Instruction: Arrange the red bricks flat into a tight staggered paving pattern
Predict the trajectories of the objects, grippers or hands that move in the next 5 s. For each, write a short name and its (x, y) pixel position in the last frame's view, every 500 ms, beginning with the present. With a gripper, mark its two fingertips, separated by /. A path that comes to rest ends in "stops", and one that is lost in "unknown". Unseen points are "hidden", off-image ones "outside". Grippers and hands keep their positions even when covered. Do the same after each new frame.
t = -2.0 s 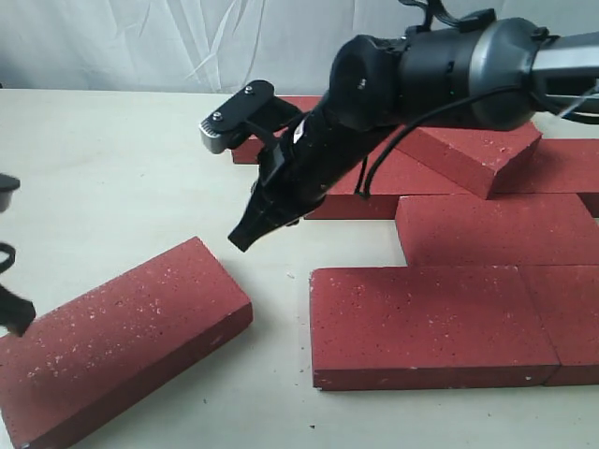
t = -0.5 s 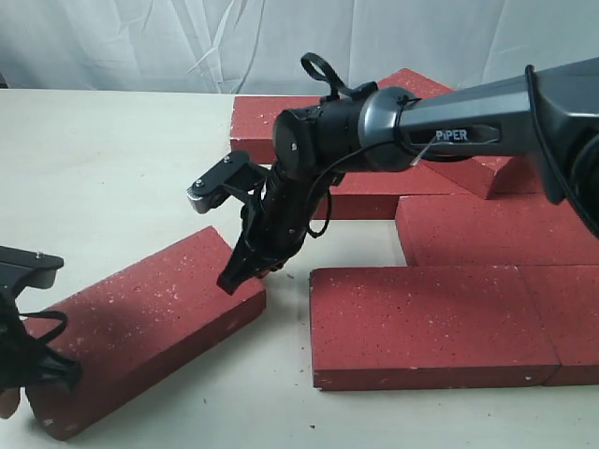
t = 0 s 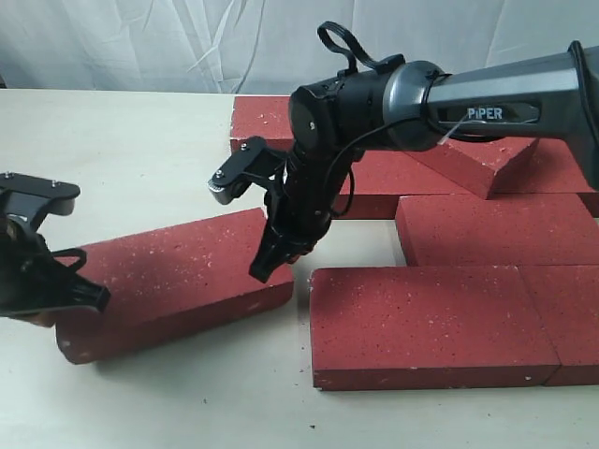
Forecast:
red brick: (174, 283) (203, 243) (207, 238) (203, 237) (204, 247) (204, 247) (204, 247) (204, 247) (207, 246) (210, 244) (211, 243)
robot's left gripper: (65, 322)/(65, 322) (110, 261)/(110, 261) (118, 255)/(118, 255) (104, 249)/(105, 250) (104, 251)/(105, 251) (49, 240)/(49, 240) (65, 259)/(65, 259) (100, 251)/(101, 251) (122, 249)/(122, 249) (127, 244)/(127, 244) (127, 243)/(128, 243)
robot's right gripper: (278, 263)/(278, 263) (305, 245)/(305, 245) (309, 240)/(309, 240) (307, 248)/(307, 248) (324, 228)/(324, 228) (411, 213)/(411, 213) (407, 204)/(407, 204) (404, 201)/(404, 201) (370, 213)/(370, 213) (347, 227)/(347, 227) (280, 277)/(280, 277)

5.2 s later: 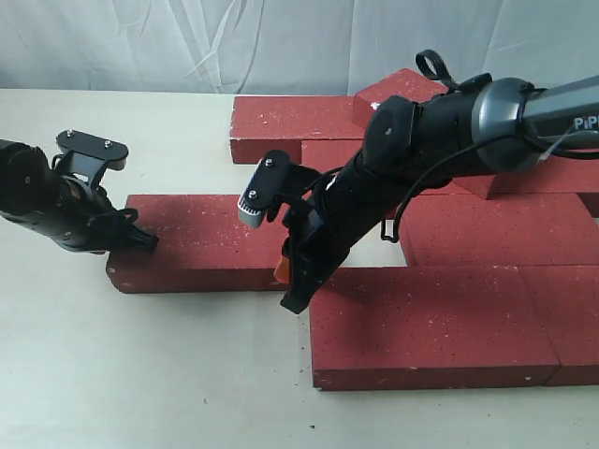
red brick: (212, 242) (217, 243) (223, 243) (246, 243) (290, 242) (309, 242) stops
robot's left gripper: (128, 243)/(129, 243) (129, 242)/(130, 242) (130, 242)/(131, 242) (157, 240)/(157, 240) (191, 240)/(191, 241) (218, 243)/(219, 243) (229, 246)/(229, 246) (226, 256)/(227, 256) (224, 248)/(224, 249) (222, 247)/(222, 247) (198, 246)/(198, 246)
robot's right gripper: (280, 277)/(280, 277) (285, 272)/(285, 272) (368, 219)/(368, 219) (373, 218)/(373, 218) (372, 216)/(372, 216) (372, 214)/(372, 214) (372, 214)/(372, 214) (372, 213)/(372, 213) (369, 212)/(369, 212) stops

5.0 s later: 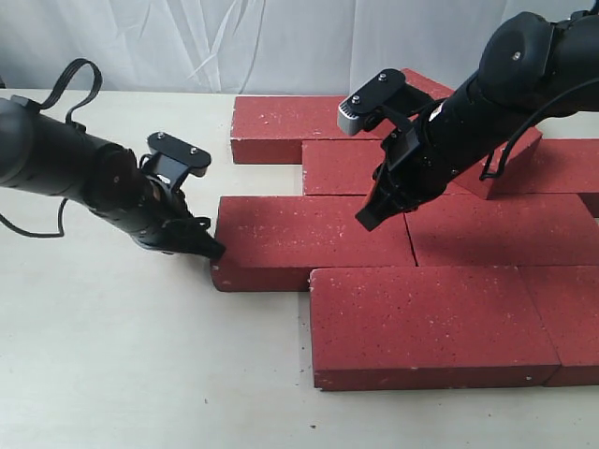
red brick with white chip: (446, 132) (446, 132) (446, 132) (446, 132) (446, 132) (446, 132) (442, 131) (438, 93) (373, 108) (267, 160) (194, 192)
robot's left gripper: (198, 246)/(198, 246) (188, 215)/(188, 215) (230, 98)/(230, 98) (243, 142)/(243, 142) (193, 194)/(193, 194) (185, 191)/(185, 191) (185, 190)/(185, 190) (185, 189)/(185, 189) (154, 175)/(154, 175) (21, 170)/(21, 170) outside
robot's right gripper: (368, 209)/(368, 209) (365, 198)/(365, 198) (440, 99)/(440, 99) (553, 59)/(553, 59) (463, 85)/(495, 82) (453, 94)/(480, 91) (452, 98)/(468, 97) (464, 58)/(465, 57) outside (220, 69)/(221, 69) (193, 146)/(229, 136)

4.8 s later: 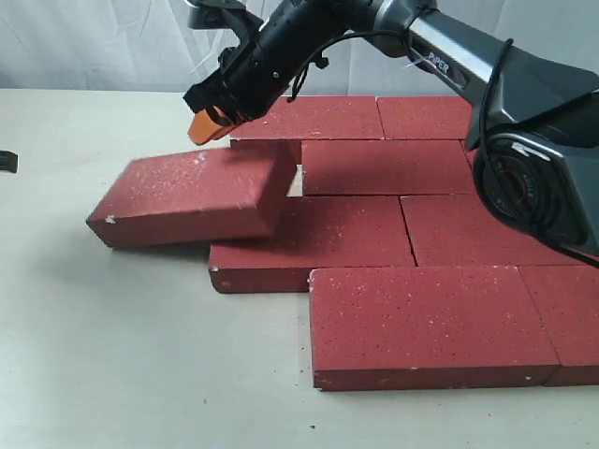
red brick with white chip: (196, 195) (193, 190) (192, 190) (180, 189) (136, 191) (110, 192) (108, 192) (108, 192) (108, 192) (119, 189) (127, 187)
robot's left gripper: outside outside (12, 190)/(12, 190) (51, 196)/(51, 196) (42, 184)/(43, 184) outside outside outside (8, 181)/(8, 181) (38, 188)/(39, 188) (42, 187)/(43, 187)
robot's right gripper: (191, 139)/(210, 133) (248, 70)/(258, 67) (302, 187)/(303, 186) (272, 181)/(272, 181) (227, 149)/(227, 149) (210, 157)/(210, 157) (168, 219)/(168, 218) (175, 216)/(175, 215) (178, 226)/(178, 226) (183, 225)/(184, 224) (185, 172)/(185, 172)

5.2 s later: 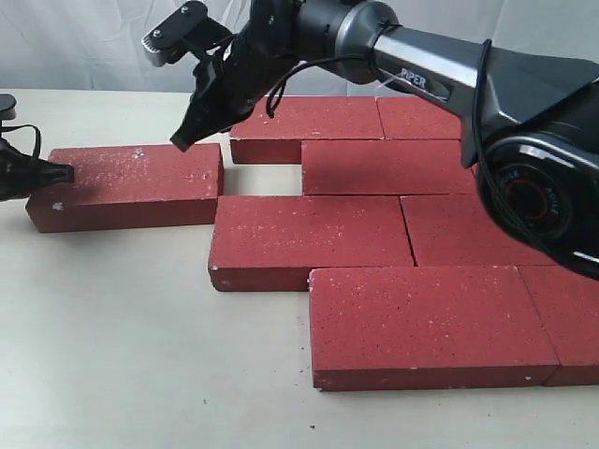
red brick with white chip: (127, 187) (127, 187) (130, 184) (139, 182) (148, 180) (165, 180) (185, 180) (207, 180) (216, 179) stops
robot's left gripper: (42, 187)/(42, 187) (40, 185)/(41, 185) (51, 166)/(51, 166) (60, 172)/(61, 172) (69, 172)/(70, 172) (85, 173)/(86, 173) (108, 171)/(108, 172) (134, 171)/(135, 171) (141, 166)/(141, 166) (125, 172)/(125, 172) (116, 142)/(116, 142)
robot's right gripper: (195, 132)/(196, 132) (203, 159)/(204, 158) (205, 158)/(205, 158) (210, 162)/(210, 162) (272, 139)/(272, 139) (308, 149)/(308, 149) (361, 164)/(361, 164) (384, 167)/(384, 167) (384, 166)/(384, 165) (383, 164)/(383, 164) (372, 136)/(372, 136)

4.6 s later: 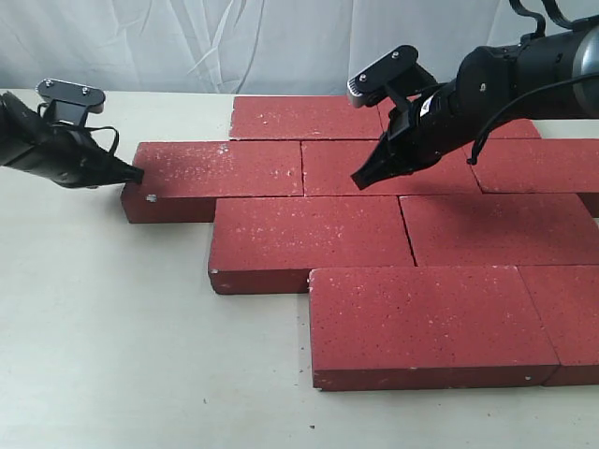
robot's left gripper: (115, 174)/(115, 174) (118, 129)/(119, 129) outside/(0, 142) outside outside outside outside outside outside stops
robot's right gripper: (383, 163)/(383, 163) (381, 134)/(381, 134) (574, 115)/(574, 115) outside outside outside outside outside stops

